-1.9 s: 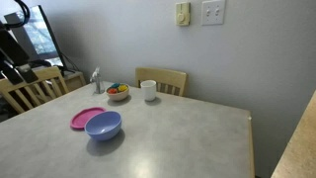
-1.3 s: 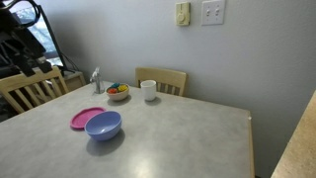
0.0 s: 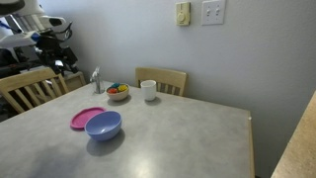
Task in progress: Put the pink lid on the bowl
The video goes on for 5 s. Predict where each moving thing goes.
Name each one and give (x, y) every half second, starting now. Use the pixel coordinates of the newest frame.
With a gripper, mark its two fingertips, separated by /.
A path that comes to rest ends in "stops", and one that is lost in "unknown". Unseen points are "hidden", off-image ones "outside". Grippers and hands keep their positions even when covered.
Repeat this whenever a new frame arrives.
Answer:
gripper: (76, 72)/(60, 73) (83, 85)/(69, 82) (83, 87)/(69, 84) (85, 97)/(73, 92) (85, 108)/(74, 103) (85, 111)/(74, 106) (84, 113)/(75, 109) (84, 114)/(75, 111) (85, 114)/(78, 112) (86, 114)/(80, 112) (86, 113)/(82, 112)

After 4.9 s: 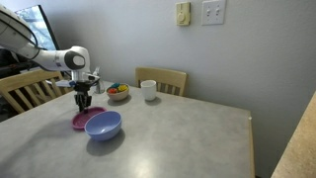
pink lid: (89, 118) (93, 117) (93, 116) (90, 112) (90, 114) stops
gripper: (86, 113)/(82, 112) (84, 112)/(83, 112) (84, 112)/(83, 112) (78, 106)/(77, 106) (71, 99)/(71, 99) (80, 95)/(77, 96) (92, 101)/(81, 100) (83, 107)/(71, 103) (78, 102)/(66, 98) (75, 108)/(65, 104) (82, 114)/(72, 111)

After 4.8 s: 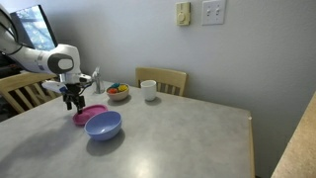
pink lid: (90, 115) (90, 115) (90, 115) (91, 115) (92, 114) (88, 110) (83, 107) (77, 101) (83, 101) (87, 106) (86, 116)
gripper: (80, 113)/(70, 109) (85, 114)/(74, 111) (88, 112)/(78, 109) (89, 113)/(80, 111) (87, 112)/(83, 111) (86, 111)/(84, 111) (80, 110)/(78, 110) (67, 99)/(66, 99) (69, 96)/(68, 96) (81, 101)/(79, 101) (76, 110)/(74, 110)

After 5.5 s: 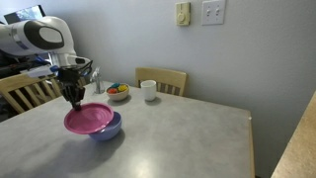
pink lid: (89, 118) (95, 116) (101, 114) (107, 113) (101, 114) (98, 116) (101, 118) (103, 119) (106, 117) (108, 117) (109, 117)
blue bowl: (103, 126) (107, 125) (111, 124) (114, 123) stops
gripper: (78, 109)/(77, 109) (88, 108)/(86, 108) (93, 105)/(91, 106) (94, 105)/(92, 105) (87, 106)/(85, 106) (85, 103)/(83, 103) (89, 107)/(87, 107) (91, 109)/(89, 110) (94, 107)/(92, 107) (96, 110)/(95, 110) (97, 110)/(96, 110)

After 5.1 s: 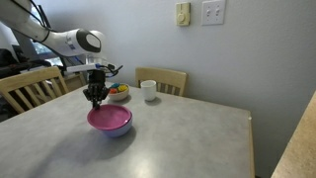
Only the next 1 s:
gripper: (98, 110)/(96, 110) (102, 109)/(91, 109) (101, 102)/(85, 102)

